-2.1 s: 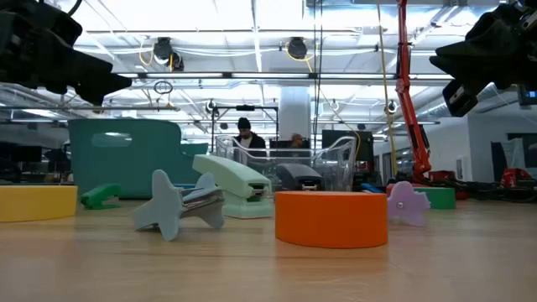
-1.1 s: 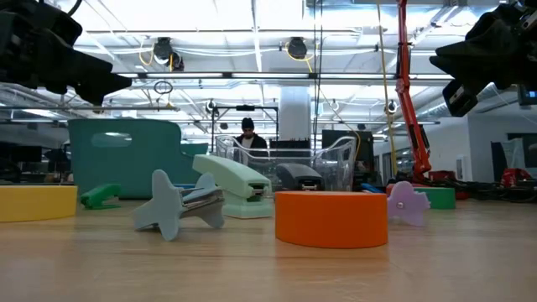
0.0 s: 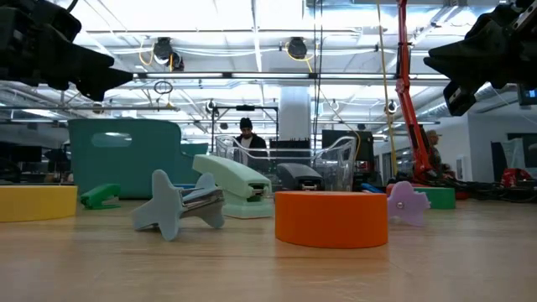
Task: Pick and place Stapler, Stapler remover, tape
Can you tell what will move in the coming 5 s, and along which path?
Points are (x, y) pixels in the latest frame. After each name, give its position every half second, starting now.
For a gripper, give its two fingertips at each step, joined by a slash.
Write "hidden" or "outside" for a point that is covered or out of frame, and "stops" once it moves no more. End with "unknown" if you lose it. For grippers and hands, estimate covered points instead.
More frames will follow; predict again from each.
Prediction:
robot's left gripper: (132, 77)/(113, 62) (134, 72)/(117, 55) (135, 57)/(117, 37) (134, 71)/(117, 50) (133, 74)/(116, 53) (129, 86)/(109, 67) stops
robot's right gripper: (428, 80)/(425, 85) (426, 80)/(424, 86) (420, 84)/(418, 90) (407, 40)/(405, 47) (352, 31)/(352, 38) (313, 76)/(317, 82) (310, 113)/(322, 121) (266, 72)/(286, 96) (254, 62)/(272, 86) (249, 41)/(265, 67) (275, 73)/(291, 89)

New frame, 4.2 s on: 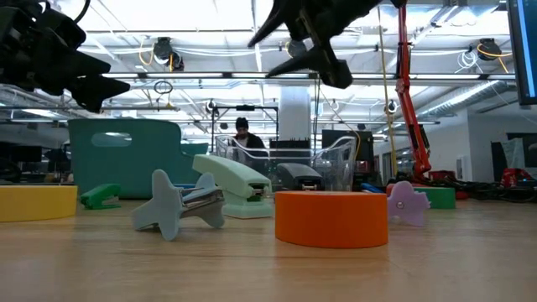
dark gray stapler: (300, 182) (300, 182) (300, 182) (300, 182) (300, 182) (300, 182) (299, 181) (298, 181) (281, 153) (239, 96) (210, 68)
robot's left gripper: (128, 88)/(109, 69) (128, 88)/(109, 69) (129, 88)/(109, 70) (129, 88)/(110, 70) (129, 88)/(110, 70) (129, 88)/(110, 71) (129, 88)/(110, 71) (129, 88)/(110, 71) (128, 90)/(110, 68) (130, 81)/(116, 50) (137, 68)/(128, 36)
robot's right gripper: (249, 49)/(266, 77) (250, 28)/(264, 51) (282, 99)/(300, 113) (270, 102)/(286, 116) (268, 99)/(295, 122) (279, 132)/(316, 154) (273, 182)/(315, 200) (283, 203)/(311, 212) (269, 167)/(288, 176) (207, 77)/(220, 94) (199, 63)/(211, 81)

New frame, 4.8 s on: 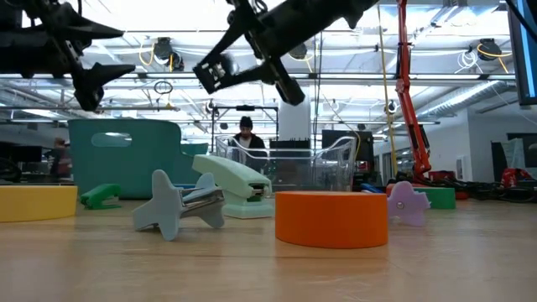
dark gray stapler: (216, 72) (202, 63) (189, 53) (183, 44) (190, 60) (195, 60) (195, 60) (197, 61) (199, 64) (201, 67) (202, 69)
robot's left gripper: (135, 68)/(124, 35) (138, 56)/(128, 23) (143, 40)/(132, 6) (168, 29)/outside (175, 47)/(174, 16) (171, 50)/(176, 23) (177, 60)/(185, 35) (182, 66)/(191, 41) (182, 59)/(195, 40) (182, 68)/(196, 50) (189, 65)/(195, 57)
robot's right gripper: (201, 70)/(213, 88) (199, 48)/(209, 64) (189, 31)/(198, 47) (169, 41)/(178, 57) (176, 57)/(186, 72) (183, 59)/(193, 72) (184, 60)/(194, 74) (185, 62)/(196, 75) (191, 69)/(202, 82) stops

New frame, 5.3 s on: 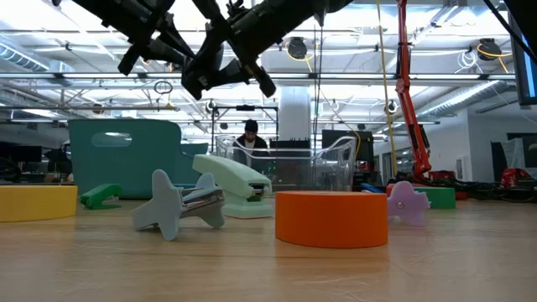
dark gray stapler: (202, 70) (201, 70) (183, 74) (164, 79) (153, 81) hidden hidden hidden hidden hidden hidden
teal plastic basket: (134, 159) (134, 159) (134, 159) (134, 159) (135, 158) (135, 156) (136, 153) (150, 156) (163, 159) (155, 159) (147, 159)
robot's left gripper: (194, 66)/(198, 62) (198, 62)/(200, 59) (195, 70)/(197, 67) (170, 61)/(173, 58) (162, 92)/(165, 90) (172, 136)/(175, 135) (167, 154)/(170, 153) (168, 140)/(171, 139) (153, 148)/(157, 147) (154, 146)/(157, 146) (159, 150)/(162, 150)
robot's right gripper: (187, 66)/(199, 79) (185, 63)/(196, 76) (179, 51)/(196, 74) (176, 44)/(194, 68) (174, 40)/(191, 65) (171, 35)/(188, 61) stops

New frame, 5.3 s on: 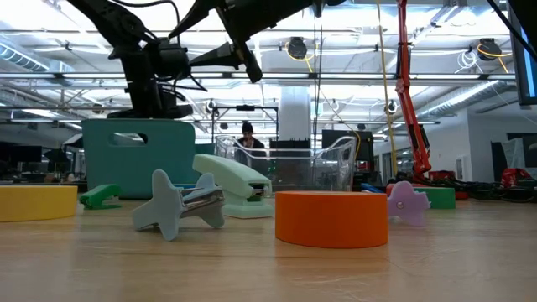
robot's left gripper: (159, 152)/(162, 152) (161, 163)/(165, 163) (160, 169)/(166, 169) (168, 147)/(182, 142) (136, 66)/(145, 55) (112, 53)/(114, 35) (99, 75)/(101, 59) (100, 79)/(102, 64) (105, 72)/(106, 56) stops
robot's right gripper: (171, 36)/(188, 62) (171, 36)/(188, 63) (171, 36)/(188, 63) (171, 36)/(188, 63) (179, 57)/(197, 83) (179, 56)/(196, 83) (212, 70)/(228, 86) (227, 75)/(258, 104) (216, 113)/(252, 137) (212, 147)/(251, 167) (212, 189)/(252, 199)

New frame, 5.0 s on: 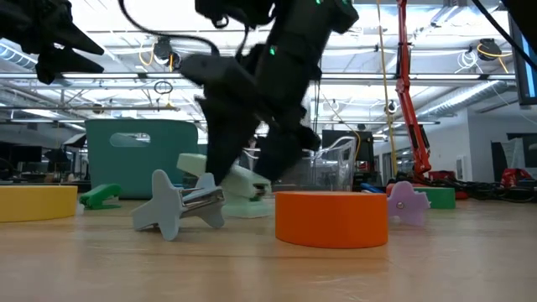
mint green stapler: (228, 186) (230, 185) (231, 184) (220, 164) (188, 116) (156, 48) (154, 10) (158, 4) stops
robot's left gripper: (105, 71)/(105, 55) (104, 72)/(104, 55) (104, 72)/(104, 55) (104, 72)/(104, 55) (102, 68)/(101, 48) (102, 52)/(97, 27) (114, 20)/outside (147, 18)/outside (155, 18)/outside (167, 7)/outside (166, 2)/outside
robot's right gripper: (212, 189)/(252, 199) (224, 192)/(262, 196) (232, 203)/(266, 206) (228, 199)/(244, 202) (192, 124)/(207, 136) (144, 48)/(156, 65) outside/(148, 17) outside/(150, 12) outside/(150, 9) stops

